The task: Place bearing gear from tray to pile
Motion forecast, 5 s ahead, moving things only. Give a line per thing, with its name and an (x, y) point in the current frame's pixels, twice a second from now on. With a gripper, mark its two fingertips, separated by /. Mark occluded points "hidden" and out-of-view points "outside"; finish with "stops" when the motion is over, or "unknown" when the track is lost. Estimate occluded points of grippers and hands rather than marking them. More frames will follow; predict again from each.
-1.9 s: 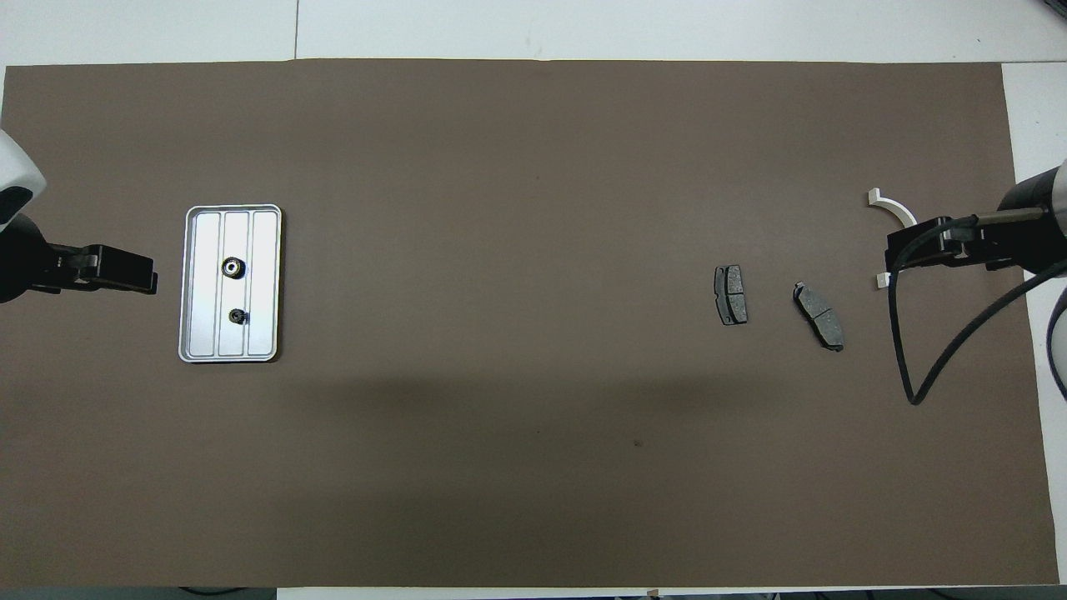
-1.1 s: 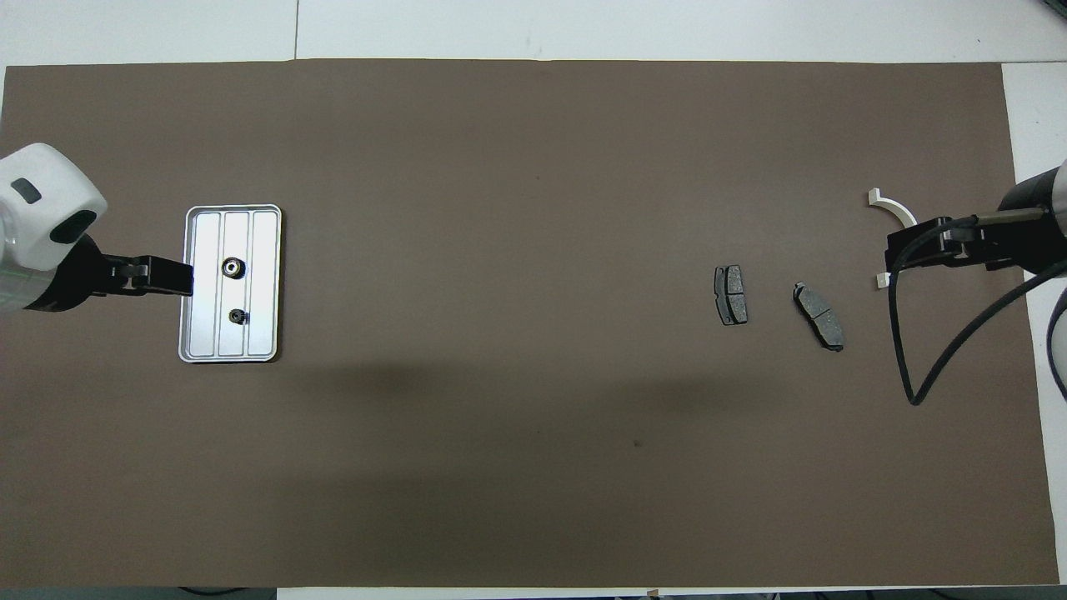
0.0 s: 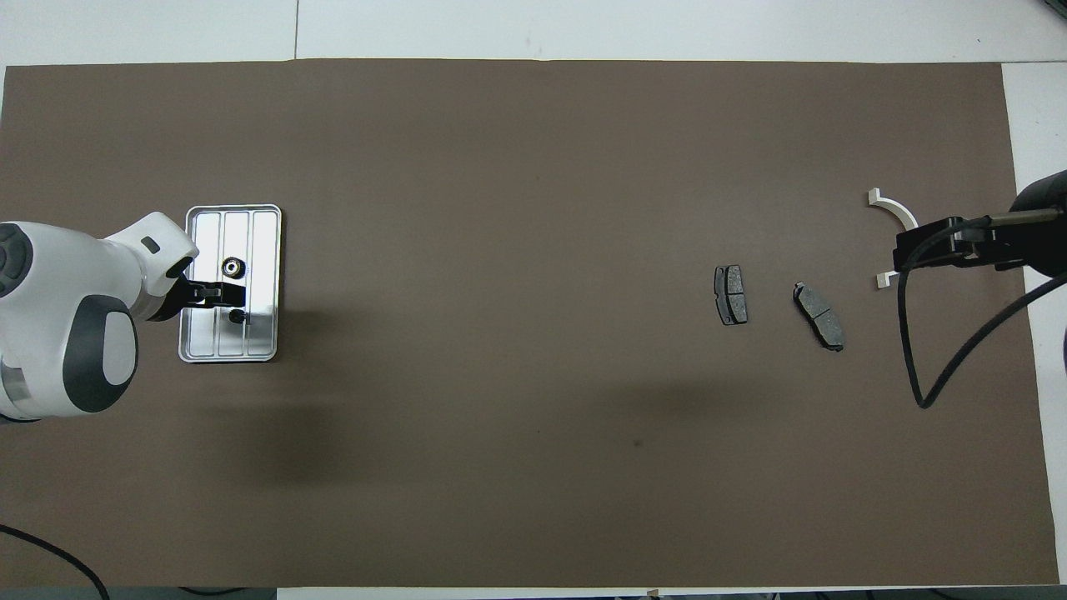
small black bearing gear: (238, 315) (238, 315) (238, 315) (243, 312) (268, 240) hidden hidden hidden (485, 300) (485, 300) hidden
robot's left gripper: (235, 296)/(179, 297) (248, 306)/(199, 307) (260, 315)/(212, 315) (247, 312)/(233, 312) (271, 248)/(255, 251) (486, 300)/(470, 305) (499, 295)/(485, 300) (498, 294)/(480, 301) (375, 224)/(303, 239) (167, 201)/(92, 207) (193, 230)/(131, 232)
robot's right gripper: (998, 258)/(902, 260) (997, 258)/(902, 259) (928, 265)/(847, 267) (845, 263)/(777, 258) (829, 259)/(763, 253) (829, 258)/(764, 253) (830, 258)/(764, 253) (830, 258)/(763, 253) (737, 281)/(673, 261) (593, 313)/(535, 281) (523, 316)/(473, 285)

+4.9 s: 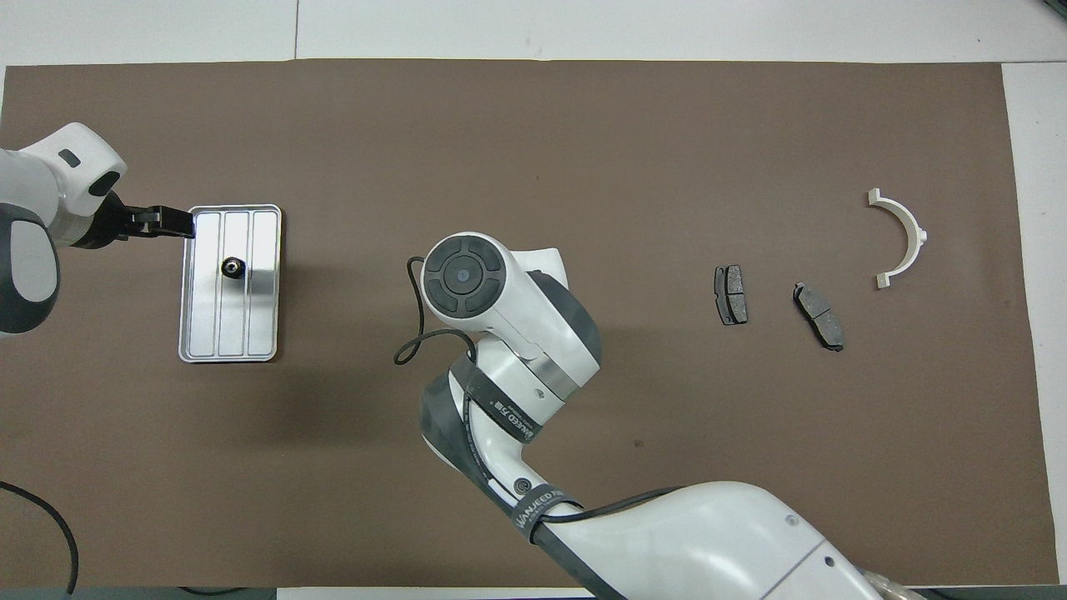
larger black bearing gear with silver centre: (233, 267) (233, 267) (233, 267) (233, 267) (236, 266) (233, 243) (228, 215) hidden hidden hidden hidden
robot's left gripper: (185, 228)/(122, 230) (228, 237)/(173, 238) (249, 249)/(196, 249) (251, 259)/(199, 260) (248, 265)/(208, 266) (238, 256)/(217, 257) (353, 214)/(327, 221) (526, 285)/(504, 294) (518, 297)/(499, 305) stops
robot's right gripper: (528, 320)/(477, 287) (510, 319)/(465, 291) (510, 305)/(475, 283) (497, 296)/(480, 284) (501, 293)/(489, 286) (626, 236)/(610, 230) (829, 185)/(812, 186) (832, 187)/(817, 189) (819, 182)/(805, 185) (830, 181)/(799, 186) (856, 181)/(794, 193)

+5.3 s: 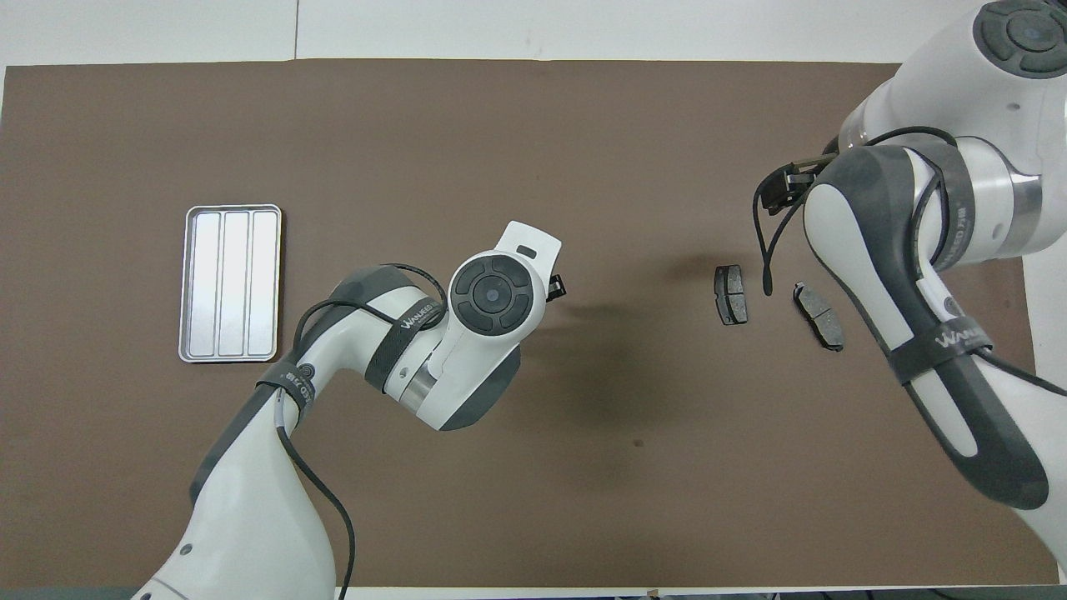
robot's left gripper: (537, 294)/(488, 313) (432, 212)/(349, 246) (130, 160)/(38, 178) (145, 206)/(59, 218) (147, 223)/(60, 234) (173, 226)/(84, 233) (172, 247)/(83, 254) (167, 255)/(77, 263) stops
robot's right gripper: (843, 197)/(775, 206) (692, 267)/(623, 247) (556, 320)/(501, 285) (522, 324)/(476, 292) (530, 317)/(484, 284) (526, 314)/(491, 288) (523, 306)/(504, 292) (596, 253)/(573, 242) (750, 199)/(724, 195) (775, 202)/(752, 201) (781, 202)/(746, 200)

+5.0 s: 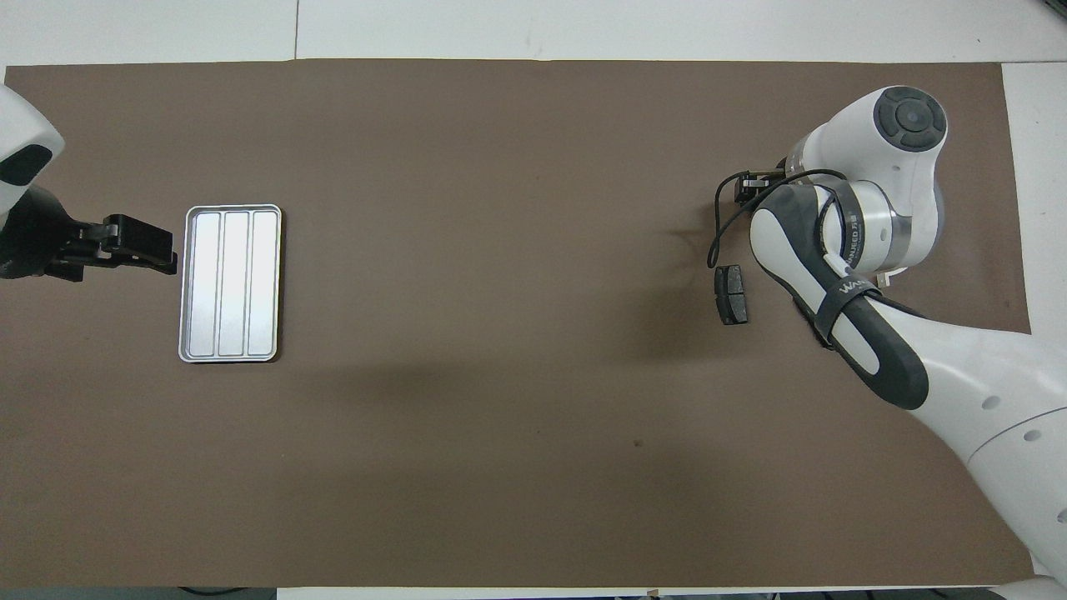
robot's right gripper: (781, 202)/(746, 200) (809, 197)/(750, 195) (832, 192)/(768, 189) (859, 193)/(792, 188) (972, 260)/(880, 255) (1010, 327)/(907, 324) (1001, 285)/(901, 281) (1001, 285)/(901, 281) (1004, 285)/(904, 280) (1010, 285)/(909, 280) (1040, 285)/(937, 277)

